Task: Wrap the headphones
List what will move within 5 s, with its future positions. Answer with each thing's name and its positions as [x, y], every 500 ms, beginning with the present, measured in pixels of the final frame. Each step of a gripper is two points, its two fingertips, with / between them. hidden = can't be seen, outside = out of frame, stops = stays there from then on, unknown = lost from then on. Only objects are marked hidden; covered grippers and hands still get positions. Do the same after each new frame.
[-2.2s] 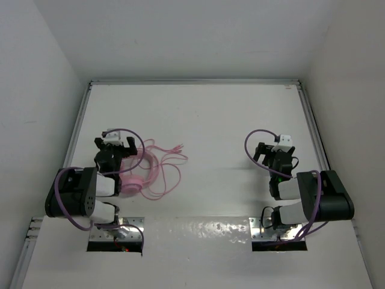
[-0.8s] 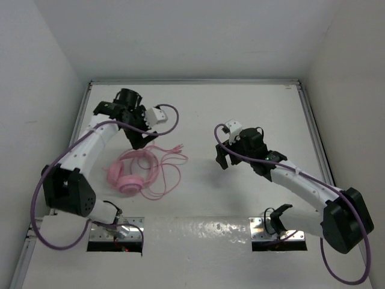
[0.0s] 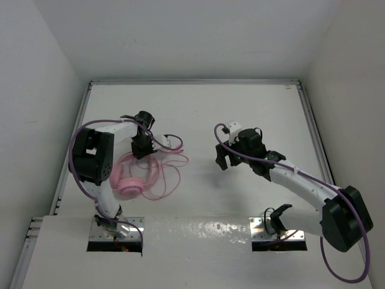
pink headphones with cable: [139, 173] [153, 131] [160, 116] [159, 116] [159, 119] [160, 123] [156, 110] [153, 75] [150, 71] [149, 81] [151, 104]
robot's left gripper: [140, 156]/[140, 157] [138, 95]/[139, 95] [127, 104]/[127, 104] [124, 108]/[124, 108] [124, 102]/[138, 104] [129, 104]/[130, 104] [124, 104]/[124, 104] [116, 72]/[117, 72] [116, 67]/[117, 67] [115, 81]/[116, 81] [115, 95]/[116, 95]
robot's right gripper: [217, 160]/[231, 151] [213, 135]/[229, 126] [173, 105]/[191, 101] [168, 109]/[182, 107] [179, 113]/[183, 112] [176, 116]/[187, 111] [198, 105]/[204, 100] [169, 137]/[185, 124] [166, 123]/[167, 123] [154, 135]/[154, 135] [141, 126]/[141, 126]

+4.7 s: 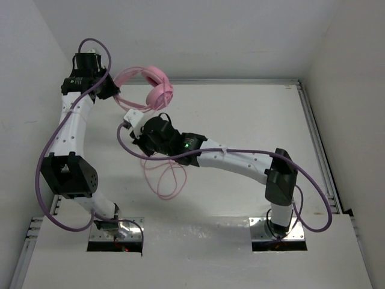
pink headphones with cable: [149, 92] [153, 116] [165, 127] [177, 124] [181, 98] [176, 75] [172, 69] [172, 70] [172, 67] stops
robot's left gripper: [117, 91]/[117, 91] [118, 99]/[119, 99] [145, 105]/[146, 106] [158, 96]/[158, 97] [158, 75]/[159, 76] [140, 60]/[141, 60] [135, 58]/[136, 58] [134, 60]/[135, 60] [136, 56]/[137, 56] [135, 49]/[136, 49] [131, 54]/[132, 54]
robot's right gripper: [137, 140]/[137, 140] [168, 114]/[168, 114] [176, 91]/[176, 91] [187, 85]/[195, 81] [175, 119]/[188, 112] [187, 139]/[197, 135] [164, 148]/[175, 141] [151, 146]/[163, 139] [142, 136]/[158, 132] [147, 143]/[148, 143] [208, 136]/[208, 136]

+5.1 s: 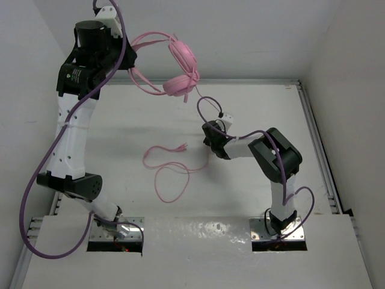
pink headphones with cable: [170, 68] [166, 53] [151, 39] [134, 44] [137, 56] [160, 100] [179, 119] [190, 105] [201, 68] [199, 49] [182, 39]
robot's left gripper: [132, 54]/[133, 54] [135, 46]/[135, 46] [112, 37]/[113, 36] [96, 39]/[97, 38] [103, 50]/[104, 49] [133, 86]/[134, 87] [164, 99]/[164, 100] [178, 85]/[179, 86] [172, 46]/[173, 46] [164, 33]/[165, 33] [138, 24]/[139, 24]
robot's right gripper: [210, 136]/[210, 136] [203, 139]/[203, 139] [173, 152]/[173, 152] [164, 158]/[164, 158] [160, 151]/[160, 151] [186, 82]/[186, 82] [237, 55]/[237, 55] [238, 74]/[238, 74] [194, 114]/[200, 112] [191, 128]/[196, 128] [172, 150]/[172, 150]

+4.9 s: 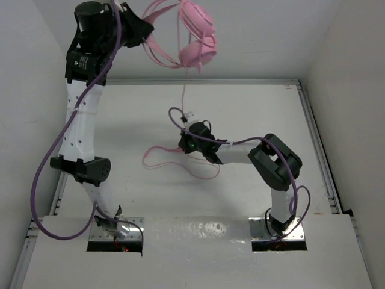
pink headphones with cable: [186, 37] [161, 51] [161, 92] [180, 91] [191, 66] [192, 48] [182, 45] [167, 82] [172, 103] [187, 99] [190, 89]
robot's left gripper: [147, 26]/[148, 26] [125, 43]/[126, 43] [150, 79]/[151, 80] [162, 59]/[163, 60] [162, 37]/[163, 37] [151, 14]/[152, 14] [135, 23]/[137, 22] [132, 56]/[133, 56] [153, 80]/[154, 81] [161, 71]/[162, 72] [165, 57]/[166, 58]
robot's right gripper: [180, 144]/[180, 144] [152, 169]/[152, 169] [193, 92]/[193, 92] [233, 73]/[233, 73] [200, 99]/[210, 97] [177, 111]/[180, 111] [153, 148]/[153, 148] [146, 157]/[146, 157] [201, 88]/[201, 88] [210, 91]/[211, 90] [185, 109]/[193, 108]

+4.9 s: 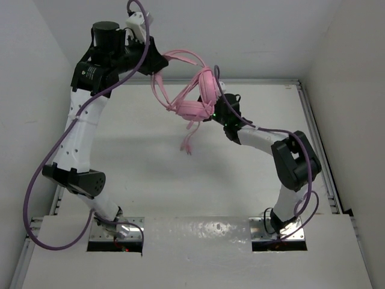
pink headphones with cable: [189, 92] [191, 77] [177, 60] [164, 83] [164, 78] [167, 66] [168, 66] [168, 66] [164, 62] [153, 65] [143, 92]
robot's left gripper: [165, 61]/[166, 61] [163, 46]/[164, 46] [145, 38]/[146, 38] [139, 62]/[140, 62] [135, 65]/[136, 65] [140, 43]/[141, 43] [140, 39]/[141, 39] [139, 39]/[140, 39] [138, 38]/[139, 38] [122, 42]/[123, 42] [118, 73]/[119, 73]
robot's right gripper: [188, 109]/[196, 109] [178, 117]/[186, 116] [175, 131]/[176, 131] [162, 137]/[163, 137] [183, 158]/[183, 158] [172, 144]/[174, 142] [167, 142]/[176, 140] [174, 146]/[186, 148] [183, 149]/[183, 149] [132, 168]/[132, 168] [131, 138]/[131, 138]

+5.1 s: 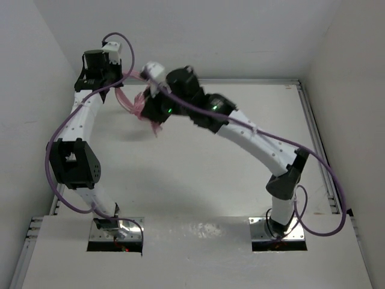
pink headphones with cable: [141, 98] [162, 101] [170, 96] [170, 97] [171, 90] [170, 88] [168, 89] [168, 91] [172, 126] [194, 153] [220, 159]
robot's left gripper: [121, 76]/[122, 77] [142, 77]/[143, 78] [153, 65]/[154, 65] [154, 68]/[155, 68] [149, 67]/[150, 67] [144, 66]/[146, 66] [143, 67]/[144, 67] [143, 71]/[144, 70] [134, 68]/[151, 69] [133, 64]/[151, 65] [136, 67]/[152, 68]
robot's right gripper: [143, 111]/[143, 111] [210, 69]/[210, 69] [201, 87]/[202, 87] [187, 77]/[198, 76] [203, 99]/[222, 95] [206, 77]/[227, 71] [174, 79]/[194, 72] [185, 83]/[188, 82] [187, 117]/[193, 114] [208, 152]/[213, 150] [237, 156]/[243, 156]

